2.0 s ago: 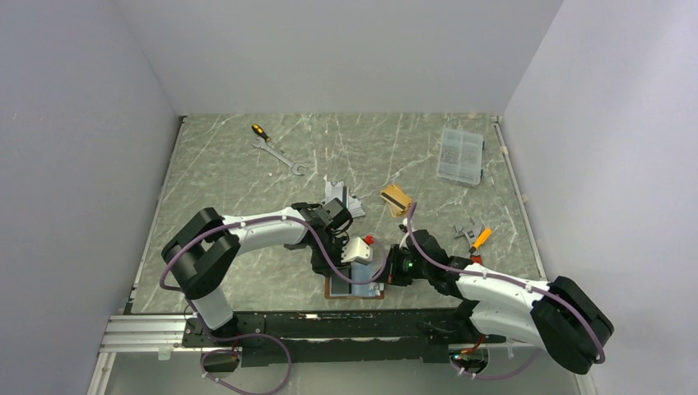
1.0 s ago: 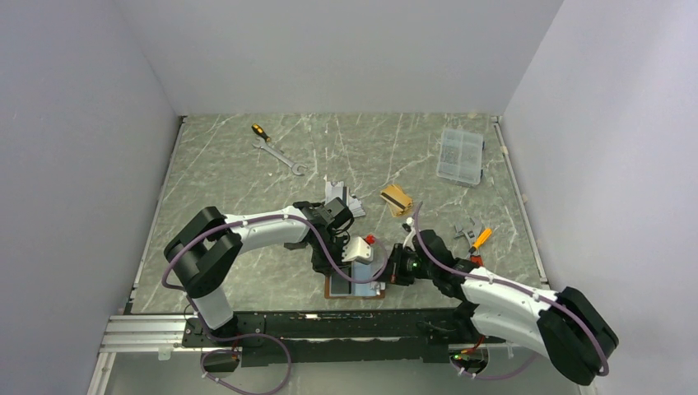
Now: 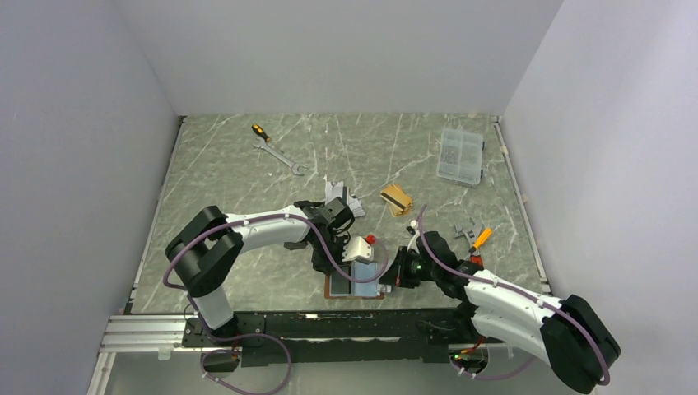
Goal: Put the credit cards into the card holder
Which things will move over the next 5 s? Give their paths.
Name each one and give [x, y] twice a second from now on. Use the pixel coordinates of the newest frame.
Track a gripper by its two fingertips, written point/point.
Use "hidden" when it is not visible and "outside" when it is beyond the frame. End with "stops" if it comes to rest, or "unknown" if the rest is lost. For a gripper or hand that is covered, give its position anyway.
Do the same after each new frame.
silver credit card: [382, 279] [380, 279] [376, 280] [373, 280] [372, 280] [372, 280] [369, 280] stops
robot's left gripper: [331, 269]/[330, 275] [331, 269]/[330, 274] [330, 269]/[329, 275] [329, 270]/[329, 275] [329, 270]/[328, 275] [329, 270]/[328, 275] [327, 269]/[327, 273] [327, 255]/[326, 260] [333, 272]/[332, 276] [328, 277]/[326, 281] [328, 276]/[326, 280]
robot's right gripper: [380, 280]/[381, 281] [377, 280]/[378, 280] [372, 280]/[373, 280] [370, 281]/[370, 281] [368, 284]/[368, 285] [367, 281]/[367, 281] [359, 280]/[360, 280] [351, 282]/[352, 282] [357, 286]/[359, 286] [362, 282]/[365, 283] [362, 281]/[362, 281]

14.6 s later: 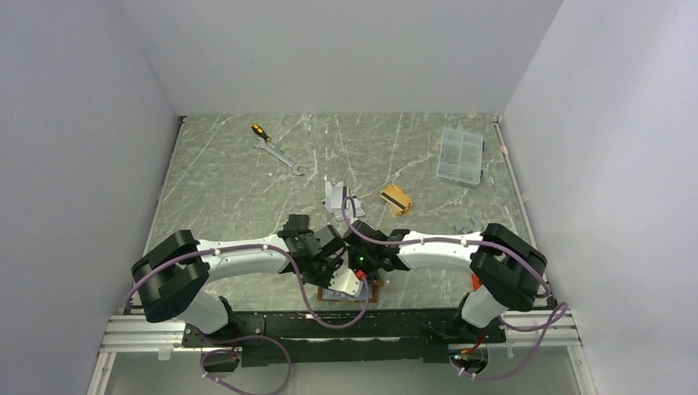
robot's left gripper: [323, 280]/[323, 280] [323, 279]/[323, 279] [327, 238]/[326, 239] [349, 170]/[355, 199] [343, 142]/[357, 166] [357, 170]/[372, 180] [363, 184]/[376, 190] [366, 191]/[378, 198] [370, 192]/[380, 201] [371, 184]/[381, 194] [377, 189]/[386, 201]
robot's right gripper: [347, 287]/[348, 287] [356, 282]/[357, 282] [376, 217]/[388, 221] [404, 186]/[423, 195] [413, 173]/[434, 185] [406, 182]/[426, 193] [400, 185]/[414, 195] [393, 199]/[407, 208] [399, 197]/[413, 206] [395, 194]/[408, 203] [397, 197]/[407, 204]

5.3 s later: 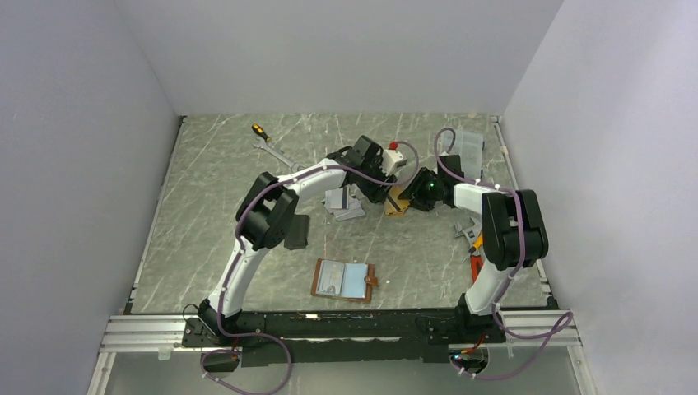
robot's left gripper: [376, 189]/[385, 201] [380, 178]/[390, 191] [382, 183]/[391, 196] [381, 186]/[388, 198] [380, 188]/[384, 194] [375, 192]/[378, 196] [379, 197]/[381, 200] [378, 196]/[380, 199] [380, 194]/[381, 196] [383, 193]/[385, 195] [392, 196]/[393, 198]
robot's right gripper: [400, 197]/[408, 204] [407, 201]/[412, 205] [413, 207]/[417, 210] [411, 202]/[420, 211] [409, 193]/[421, 205] [399, 193]/[411, 203] [393, 198]/[405, 204] [398, 196]/[411, 204] [399, 194]/[409, 201] [401, 201]/[408, 206] [400, 204]/[409, 209]

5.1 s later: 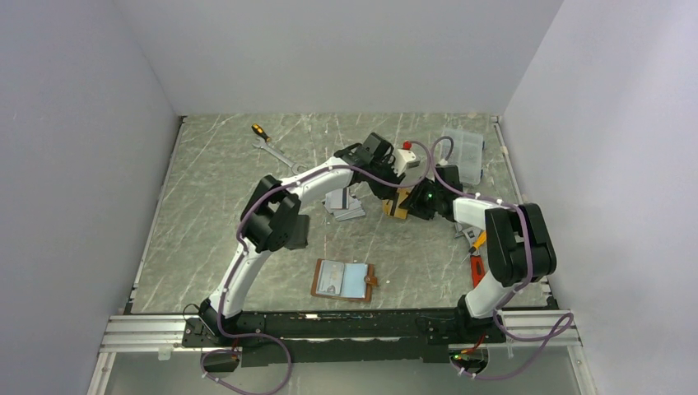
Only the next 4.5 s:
gold credit card with black stripe: [399, 203] [398, 201] [398, 200] [405, 194] [401, 187] [395, 189] [391, 195] stops
gold credit card with black stripe: [396, 201] [396, 201] [396, 201] [396, 197] [398, 191] [397, 186] stops
robot's left gripper: [394, 196]/[395, 199] [386, 196]/[389, 201] [376, 183]/[385, 194] [378, 189]/[387, 191] [385, 193]/[391, 191] [392, 190]/[394, 188] [391, 189]/[392, 188] [391, 187]/[391, 187] stops
robot's right gripper: [401, 206]/[408, 211] [405, 203]/[406, 204] [402, 202]/[402, 202] [408, 198]/[409, 199] [406, 188]/[406, 189] [399, 193]/[399, 193] [398, 196]/[398, 196] [393, 196]/[395, 198] [390, 203]/[392, 206] [391, 206]/[392, 208]

